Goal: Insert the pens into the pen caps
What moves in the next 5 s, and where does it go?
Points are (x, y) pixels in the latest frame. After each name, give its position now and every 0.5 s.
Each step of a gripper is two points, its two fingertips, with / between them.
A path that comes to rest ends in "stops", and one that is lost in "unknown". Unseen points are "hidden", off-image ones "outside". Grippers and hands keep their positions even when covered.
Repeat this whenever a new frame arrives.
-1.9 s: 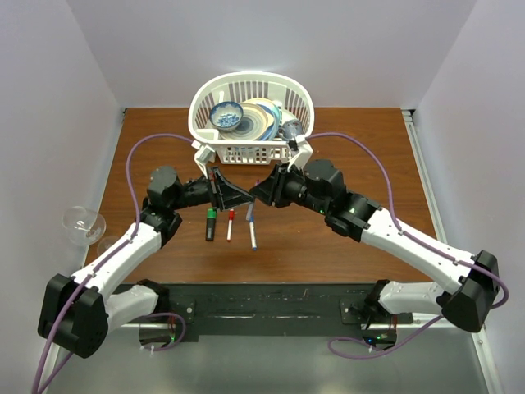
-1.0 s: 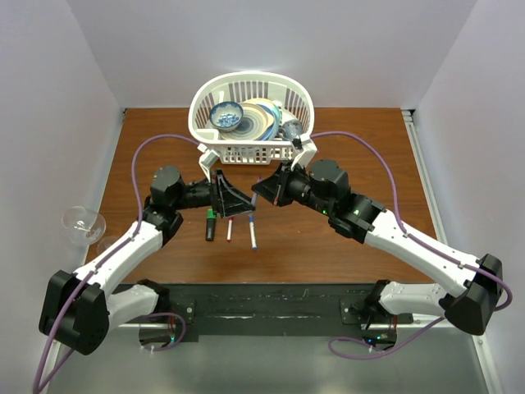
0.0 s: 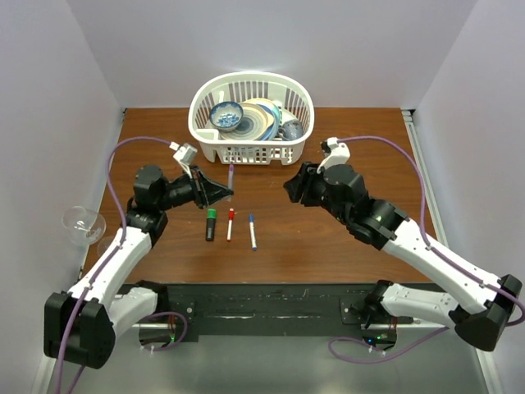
purple pen: (231, 182) (224, 184) (218, 185) (217, 185) (217, 185) (215, 185) (215, 185) (215, 185) (228, 197) (243, 211) (246, 213)
translucent pink pen cap: (299, 228) (299, 228) (299, 228) (299, 228) (299, 228) (299, 228) (299, 228) (299, 228) hidden (262, 164) (251, 173)
robot's left gripper: (232, 191)/(233, 191) (222, 192)/(222, 192) (219, 192)/(219, 192) (218, 192)/(218, 192) (218, 192)/(218, 192) (217, 192)/(217, 192) (213, 191)/(213, 191) (211, 190)/(211, 190) (229, 204)/(229, 204) (247, 223)/(247, 223) (249, 223)/(249, 223)
robot's right gripper: (286, 183)/(299, 183) (314, 186)/(325, 175) (315, 205)/(317, 195) (315, 203)/(316, 195) (315, 203)/(315, 196) (315, 200)/(316, 198) (295, 215)/(297, 213) (303, 228)/(305, 227) (291, 209)/(293, 208) (264, 162)/(266, 162) (249, 169)/(251, 169)

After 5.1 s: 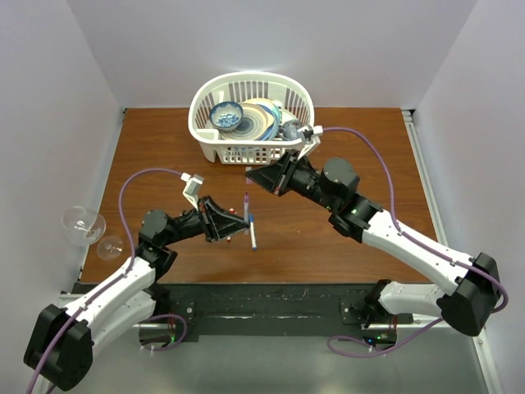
purple pen: (246, 213) (246, 213) (248, 217) (254, 220) (255, 225) (251, 216) (242, 191) (239, 211) (242, 219) (245, 228) (248, 233)
translucent pink pen cap: (249, 175) (245, 187) (249, 196) (255, 199) (258, 206) (251, 199) (240, 174) (238, 196) (242, 205) (246, 214) (249, 221)
robot's left gripper: (249, 223)/(249, 223) (248, 221)/(248, 221) (251, 224)/(251, 224) (256, 223)/(256, 223) (256, 229)/(256, 229) (253, 220)/(253, 220) (244, 200)/(245, 200) (241, 225)/(241, 225) (241, 238)/(241, 238) (236, 241)/(245, 240) (237, 202)/(255, 212)
robot's right gripper: (247, 173)/(248, 173) (242, 184)/(243, 184) (246, 197)/(248, 196) (252, 200)/(253, 199) (255, 209)/(257, 208) (251, 227)/(253, 226) (255, 239)/(263, 236) (272, 235)/(298, 229) (283, 231)/(308, 226) (282, 234)/(309, 229) (279, 223)/(308, 218)

